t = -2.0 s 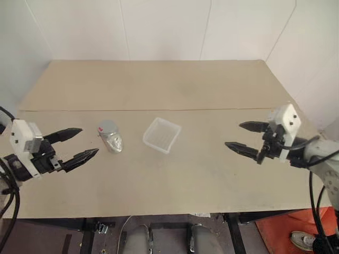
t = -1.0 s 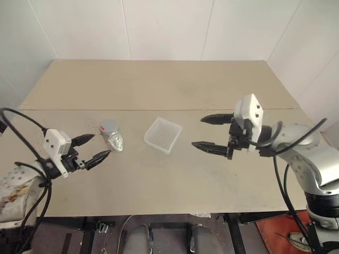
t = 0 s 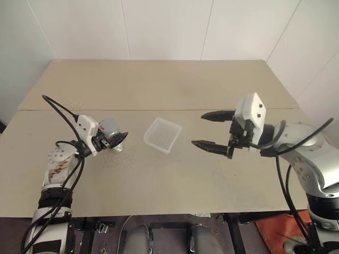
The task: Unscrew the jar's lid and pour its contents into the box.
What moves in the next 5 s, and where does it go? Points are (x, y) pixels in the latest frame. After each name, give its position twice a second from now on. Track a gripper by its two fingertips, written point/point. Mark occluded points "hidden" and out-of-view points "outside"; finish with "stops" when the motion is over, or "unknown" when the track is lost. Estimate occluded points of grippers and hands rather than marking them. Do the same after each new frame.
silver jar: (111, 138) (111, 132) (138, 123) (140, 120) (134, 122) (127, 123) (128, 123) (133, 121) (112, 128) (135, 123) (135, 123)
gray lid with red mark: (108, 126) (107, 121) (135, 106) (137, 103) (130, 104) (123, 106) (124, 106) (130, 104) (107, 111) (131, 106) (131, 106)
left gripper: (128, 132)/(111, 122) (128, 129)/(112, 119) (157, 125)/(151, 111) (160, 124)/(159, 110) (154, 126)/(153, 112) (147, 128)/(148, 114) (146, 128)/(147, 114) (151, 125)/(153, 111) (132, 133)/(133, 118) (154, 126)/(151, 113) (154, 128)/(152, 113)
right gripper: (191, 142)/(201, 117) (185, 132)/(196, 105) (135, 113)/(145, 86) (127, 115)/(140, 92) (138, 115)/(147, 92) (148, 115)/(154, 92) (141, 110)/(151, 86) (114, 112)/(127, 90) (162, 103)/(174, 85) (117, 106)/(131, 82) (110, 109)/(124, 86)

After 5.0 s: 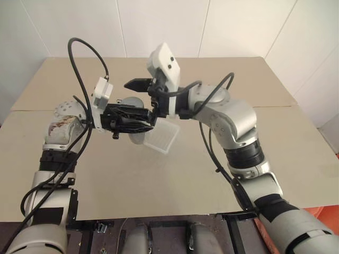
silver jar: (135, 123) (132, 122) (128, 121) (129, 121) (133, 120) (126, 122) stops
gray lid with red mark: (131, 106) (129, 105) (124, 104) (124, 104) (129, 103) (122, 104) stops
left gripper: (154, 128)/(152, 113) (151, 127)/(150, 113) (147, 126)/(147, 112) (147, 126)/(149, 111) (151, 125)/(152, 111) (145, 126)/(146, 112) stops
right gripper: (110, 109)/(124, 86) (110, 111)/(124, 87) (126, 108)/(138, 84) (133, 106)/(146, 82) (116, 112)/(129, 88) (125, 113)/(138, 90) (135, 111)/(148, 86) (131, 108)/(144, 83) (135, 106)/(149, 83) (140, 104)/(155, 83) (124, 109)/(138, 84)

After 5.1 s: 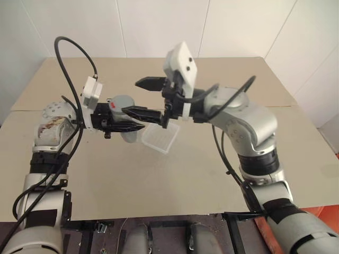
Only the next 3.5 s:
silver jar: (126, 121) (126, 121) (124, 119) (123, 118) (140, 103) (164, 100) (157, 98) (126, 94)
gray lid with red mark: (122, 104) (147, 113) (178, 123) (208, 133) (205, 143) stops
left gripper: (145, 126)/(145, 112) (145, 125)/(144, 111) (143, 123)/(142, 110) (142, 121)/(139, 108) (157, 104)/(146, 99) (180, 103)/(174, 102) (173, 99)/(165, 97) (139, 92)/(124, 86)
right gripper: (121, 110)/(135, 84) (140, 117)/(153, 97) (168, 127)/(182, 112) (196, 136)/(210, 128) (193, 141)/(206, 129) (189, 135)/(196, 119) (183, 130)/(192, 114) (179, 128)/(189, 113)

